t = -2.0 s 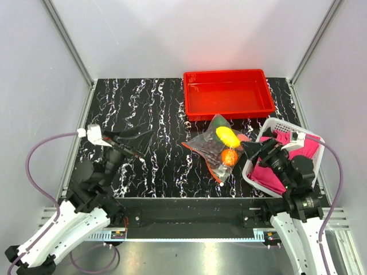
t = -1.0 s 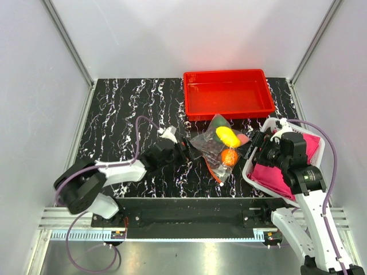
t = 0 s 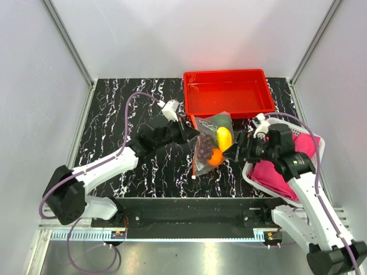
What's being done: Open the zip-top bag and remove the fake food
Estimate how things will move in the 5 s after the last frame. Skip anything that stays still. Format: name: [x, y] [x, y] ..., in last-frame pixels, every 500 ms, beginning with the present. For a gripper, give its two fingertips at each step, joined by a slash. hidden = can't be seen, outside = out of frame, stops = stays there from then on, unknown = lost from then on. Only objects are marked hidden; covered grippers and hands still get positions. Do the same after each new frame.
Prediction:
clear zip-top bag with orange zipper: [212, 143] [210, 147] [208, 149] [204, 149] [203, 150] [202, 150] [202, 151] [196, 149] [185, 149] stops
bunch of purple grapes: [205, 148] [205, 153] [203, 157] [200, 157] [199, 158] [198, 159] [198, 159] [193, 154] [181, 150] [179, 148] [178, 149]
fake orange: [215, 157] [213, 161] [210, 162] [205, 163] [203, 163] [203, 163] [204, 164] [204, 163] [197, 160] [195, 155] [194, 157]
yellow fake fruit: [224, 139] [220, 148] [219, 151] [218, 153] [216, 153] [215, 153] [214, 153] [200, 143] hidden hidden hidden
pink fake peach: hidden hidden hidden [214, 163] [213, 162] [212, 162] [212, 162] [209, 167] [200, 171] [199, 166] [198, 167]
dark green fake avocado: [222, 121] [217, 123] [214, 125] hidden hidden hidden hidden hidden hidden hidden hidden
robot's left gripper: [199, 133]/[199, 133] [204, 133]/[204, 133] [206, 133]/[206, 133] [206, 132]/[206, 132] [197, 133]/[205, 133] [184, 151]/[193, 154] [186, 163]/[192, 165] [191, 158]/[191, 158] [187, 145]/[187, 145] [185, 140]/[185, 140] [185, 140]/[185, 140]
robot's right gripper: [223, 154]/[237, 155] [206, 154]/[221, 151] [199, 148]/[209, 146] [201, 145]/[201, 145] [200, 146]/[200, 146] [199, 147]/[199, 147] [199, 149]/[199, 149] [198, 146]/[210, 143] [208, 153]/[223, 143] [198, 159]/[206, 143] [194, 149]/[194, 146]

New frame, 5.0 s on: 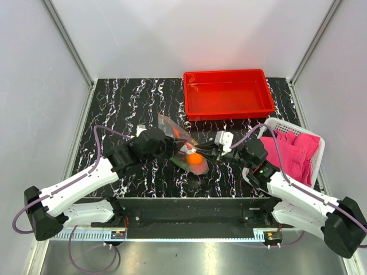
clear zip-top bag with orange zipper: [183, 147] [185, 152] [190, 158] [194, 160] [197, 161] [198, 163] [200, 164] [199, 162] [196, 158] [193, 159] [195, 155]
bunch of purple grapes: [178, 149] [179, 152] [184, 158] [188, 161] [189, 162] [190, 164] [191, 164] [193, 164] [191, 165] [186, 166] [190, 164]
fake orange: [194, 157] [196, 162] [201, 162] [205, 163] [207, 165] [207, 166] [209, 167] [212, 163] [212, 156] [206, 155] [206, 148]
green fake pepper: [181, 163] [181, 165] [187, 168] [192, 170] [194, 172] [194, 174] [195, 176] [200, 174] [203, 172] [192, 177] [189, 175]
pink fake peach: [198, 167] [200, 170] [206, 170] [211, 171] [212, 174] [213, 177] [213, 180] [218, 173] [219, 161] hidden hidden
robot's left gripper: [185, 140]/[185, 140] [177, 144]/[184, 132] [191, 131]/[202, 139] [197, 139]/[204, 152] [202, 143]/[205, 154] [207, 149]/[207, 151] [210, 149]/[210, 149] [203, 146]/[203, 146] [183, 150]/[183, 150] [171, 161]/[171, 161] [173, 170]/[173, 170]
robot's right gripper: [194, 149]/[194, 146] [193, 150]/[193, 150] [197, 152]/[197, 152] [205, 152]/[205, 152] [204, 153]/[204, 153] [204, 153]/[204, 153] [206, 152]/[206, 152] [210, 149]/[210, 149] [214, 136]/[214, 136] [213, 134]/[213, 134] [211, 125]/[211, 125]

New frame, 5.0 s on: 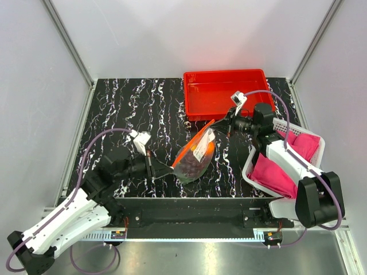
bunch of purple grapes: [190, 164] [194, 161] [198, 160] [199, 160] [199, 160] [199, 160] [198, 160] [196, 160] stops
yellow fake fruit: [193, 150] [189, 152] [188, 153] [189, 153] [188, 154] [187, 155] [186, 155] [185, 154] [183, 155] stops
green fake pepper: [189, 175] [192, 174] [193, 173] [193, 173] [193, 173] [193, 173] [192, 173] [191, 171] [190, 169] [190, 168] [192, 165]
robot's left gripper: [173, 170]/[173, 170] [189, 176]/[189, 176] [196, 171]/[196, 171] [196, 172]/[196, 172] [192, 141]/[203, 144] [199, 140]/[206, 142] [203, 140]/[203, 140] [197, 135]/[197, 135] [196, 137]/[196, 137] [195, 138]/[195, 138] [191, 141]/[197, 142]
robot's right gripper: [211, 125]/[211, 125] [214, 127]/[219, 126] [217, 135]/[220, 138] [214, 143]/[217, 145] [211, 143]/[214, 146] [211, 145]/[215, 147] [211, 147]/[216, 150] [208, 146]/[219, 152] [215, 140]/[229, 145] [209, 145]/[212, 145] [207, 145]/[207, 145]

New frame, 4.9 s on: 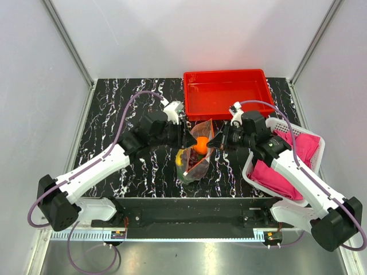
bunch of purple grapes: [194, 160] [193, 159] [194, 159] [195, 160] [195, 162] [195, 164] [196, 163] [195, 155] [193, 134] [213, 103] [227, 95]
fake orange: [201, 146] [201, 147] [199, 147] [197, 147] [195, 147] [195, 146] [194, 144] [195, 146] stops
robot's left gripper: [190, 140]/[196, 142] [188, 141]/[188, 141] [187, 142]/[187, 142] [187, 142]/[187, 142] [187, 143]/[187, 143] [189, 143]/[189, 143] [188, 146]/[188, 146] [185, 146]/[185, 146] [184, 148]/[184, 148] stops
robot's right gripper: [208, 145]/[208, 145] [204, 144]/[208, 144] [207, 138]/[217, 137] [190, 153]/[197, 151] [187, 158]/[195, 156] [187, 157]/[196, 156] [192, 155]/[192, 155] [193, 145]/[193, 145] [195, 123]/[195, 123] [217, 87]/[217, 87] [235, 82]/[235, 82]

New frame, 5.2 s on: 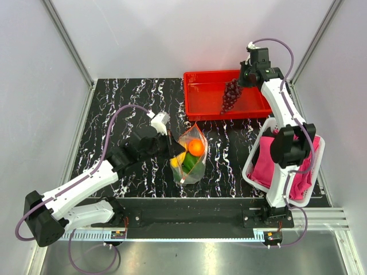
clear zip-top bag with orange zipper: [189, 156] [190, 156] [190, 156] [190, 156] [191, 157] [194, 160] [196, 163] [196, 164] [195, 165] [195, 167] [195, 169]
bunch of purple grapes: [231, 96] [222, 100] [217, 103] stops
fake orange: [196, 147] [197, 148] [198, 148] [198, 148] [200, 149] [203, 150] [205, 150] [205, 149] hidden hidden hidden
yellow fake fruit: [178, 156] [178, 158] [178, 158] [178, 159] [179, 160] [181, 161] [182, 163] [182, 166] [181, 168] [183, 169] [185, 171]
green fake pepper: [191, 163] [192, 164] [193, 164] [193, 164] [195, 165] [199, 167] [199, 169] stops
pink fake peach: [189, 143] [190, 144] [190, 144] [190, 144] hidden hidden hidden hidden hidden [177, 161] [176, 162]
dark green fake avocado: [182, 176] [182, 176] [182, 176] [182, 177] [182, 177] [184, 178] [188, 180] [192, 182] [194, 182] [195, 185] [197, 187]
robot's left gripper: [185, 149]/[185, 149] [186, 149]/[186, 149] [187, 149]/[187, 149] [188, 148]/[188, 148] [192, 150]/[192, 150] [199, 153]/[199, 153] [201, 155]/[201, 155] [203, 156]/[203, 156] [203, 155]/[203, 155] [207, 149]/[207, 149] [210, 151]/[210, 151]
robot's right gripper: [237, 84]/[237, 84] [226, 89]/[236, 91] [228, 108]/[244, 113] [212, 139]/[224, 142] [200, 145]/[205, 145] [201, 155]/[205, 155] [200, 149]/[209, 150] [193, 150]/[207, 150] [189, 147]/[202, 148] [190, 148]/[202, 152] [188, 150]/[201, 156]

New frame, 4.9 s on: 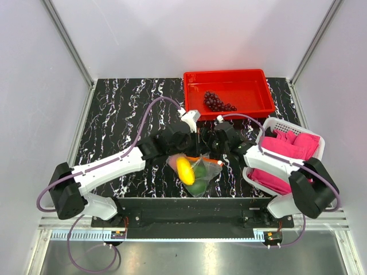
clear zip-top bag with orange zipper: [196, 169] [194, 167] [193, 163] [191, 157] [191, 155] [193, 156] [197, 160] [199, 161] [198, 161] stops
fake orange: hidden hidden [200, 143] [202, 134] [220, 99] [232, 100] [237, 101] [242, 95] [250, 85] [253, 81] [253, 81]
yellow fake fruit: [185, 171] [184, 171] [181, 168] [179, 165] [178, 163] [180, 163] [184, 164] stops
green fake pepper: [198, 171] [198, 171] [197, 168] [196, 160] [195, 159] [196, 161] [200, 165] stops
pink fake peach: [176, 162] [174, 163] hidden hidden hidden hidden [195, 151] stops
dark green fake avocado: [197, 187] [197, 187] [194, 183] [191, 181] [190, 180] [188, 180] [189, 182] [191, 184] stops
robot's left gripper: [210, 150]/[210, 150] [207, 153]/[207, 153] [198, 153]/[198, 153] [188, 145]/[188, 145] [188, 147]/[188, 147] [189, 146]/[189, 146] [196, 150]/[196, 150] [200, 152]/[200, 152] [199, 150]/[199, 150] [197, 149]/[197, 149] [196, 147]/[196, 147]
robot's right gripper: [189, 150]/[202, 155] [191, 150]/[200, 153] [193, 145]/[202, 147] [199, 141]/[208, 141] [219, 96]/[232, 97] [236, 95]/[247, 98] [232, 99]/[244, 102] [229, 106]/[244, 111] [213, 137]/[227, 137] [205, 155]/[208, 155] [201, 148]/[207, 148]

